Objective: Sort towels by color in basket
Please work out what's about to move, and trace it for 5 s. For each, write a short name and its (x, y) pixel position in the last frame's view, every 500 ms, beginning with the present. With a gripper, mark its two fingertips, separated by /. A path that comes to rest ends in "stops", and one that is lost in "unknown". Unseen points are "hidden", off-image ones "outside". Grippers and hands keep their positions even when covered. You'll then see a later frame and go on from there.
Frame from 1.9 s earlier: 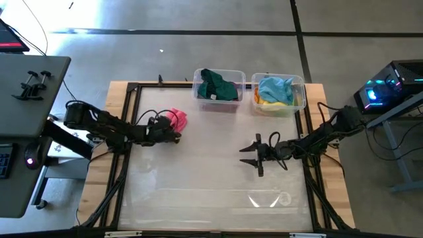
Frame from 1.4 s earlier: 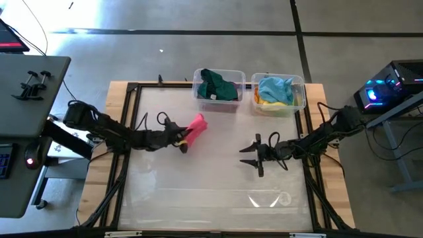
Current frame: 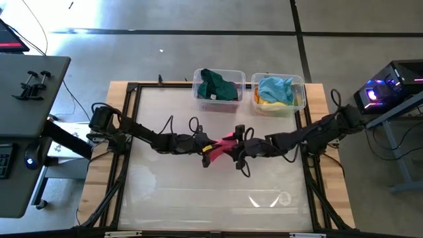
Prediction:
pink towel: (221, 147) (221, 150) (221, 151) (226, 149) (248, 124) (272, 86) (273, 86) (276, 87) stops
robot's left gripper: (221, 144)/(221, 145) (221, 145)/(221, 145) (215, 146)/(215, 146) (220, 148)/(220, 150) (217, 145)/(218, 152) (216, 144)/(218, 151) (216, 144)/(218, 152) (218, 145)/(219, 152) (222, 144)/(222, 152) (216, 130)/(217, 138) (190, 118)/(192, 125)
robot's right gripper: (223, 150)/(223, 139) (224, 151)/(224, 145) (225, 149)/(226, 148) (233, 146)/(233, 145) (255, 125)/(256, 124) (284, 86)/(285, 86) (278, 91)/(281, 89) (281, 88)/(288, 83) (268, 121)/(269, 114) (267, 143)/(264, 134) (264, 142)/(263, 134)

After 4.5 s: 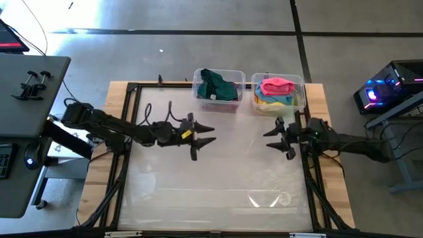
robot's left gripper: (215, 130)/(216, 137) (188, 117)/(189, 124) (167, 115)/(168, 120) (168, 123)/(168, 129) (168, 130)/(169, 131) (168, 131)/(168, 131) (168, 131)/(168, 131) (169, 132)/(169, 132) (169, 132)/(169, 132) (169, 132)/(169, 132) (169, 139)/(169, 139)

